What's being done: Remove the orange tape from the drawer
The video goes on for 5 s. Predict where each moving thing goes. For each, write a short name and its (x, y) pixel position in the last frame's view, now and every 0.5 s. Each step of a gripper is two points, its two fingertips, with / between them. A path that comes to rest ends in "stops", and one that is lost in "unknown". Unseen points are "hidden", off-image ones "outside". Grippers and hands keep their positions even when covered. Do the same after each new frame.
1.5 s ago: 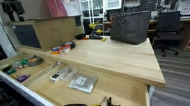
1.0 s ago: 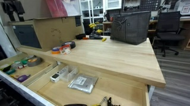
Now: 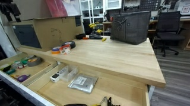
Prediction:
gripper: (19, 22)/(11, 21) (25, 28)/(18, 28) (28, 34)/(20, 34) (26, 41)/(19, 41) (35, 36)/(27, 36) (35, 36)/(27, 36) (33, 42)/(25, 42) (29, 51)/(20, 51) (28, 56)/(19, 57) (30, 56)/(21, 57) (30, 64)/(21, 64)

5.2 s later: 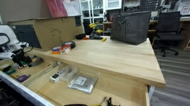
orange tape roll: hidden hidden hidden hidden hidden hidden hidden hidden (34, 68) (29, 69) (27, 67)
gripper: (31, 66)/(22, 66) (39, 68)/(30, 69) (41, 69)/(32, 71) (43, 68)/(34, 70) (46, 69)/(37, 71) (45, 70)/(36, 71) (41, 71)/(37, 72) (38, 71)/(36, 71) (32, 69)/(31, 69) (23, 72)/(22, 72) (23, 69)/(22, 69)

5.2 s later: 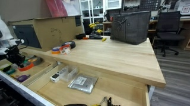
orange tape roll: (26, 67) (30, 60) (35, 53) (44, 51) (53, 50) (58, 49) (59, 48) (62, 47) (69, 47) (74, 48) (77, 50)
gripper: (23, 67)/(22, 67) (29, 58)/(28, 58) (32, 52)/(31, 52) (39, 51)/(38, 51) (49, 51)/(48, 51) (55, 49)/(54, 48) (56, 48)/(55, 48) (59, 47)/(58, 47) (65, 47)/(64, 47) (71, 50)/(70, 50) (72, 50)/(71, 51)

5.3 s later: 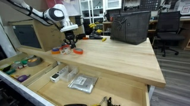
orange tape roll: (78, 51) (78, 50) (77, 48) stops
gripper: (76, 48)/(73, 48) (78, 44)/(71, 46) (84, 43)/(74, 44) (86, 46)/(78, 46) (86, 45)/(78, 44) (77, 44)/(69, 43) (66, 44)/(58, 43) (57, 46)/(49, 44) (47, 51)/(39, 50) (40, 50)/(34, 49) (30, 45)/(26, 44)

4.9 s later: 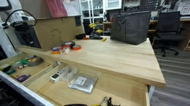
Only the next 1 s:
gripper: (34, 47)/(29, 45) (22, 35)/(18, 35) (19, 27)/(16, 27)

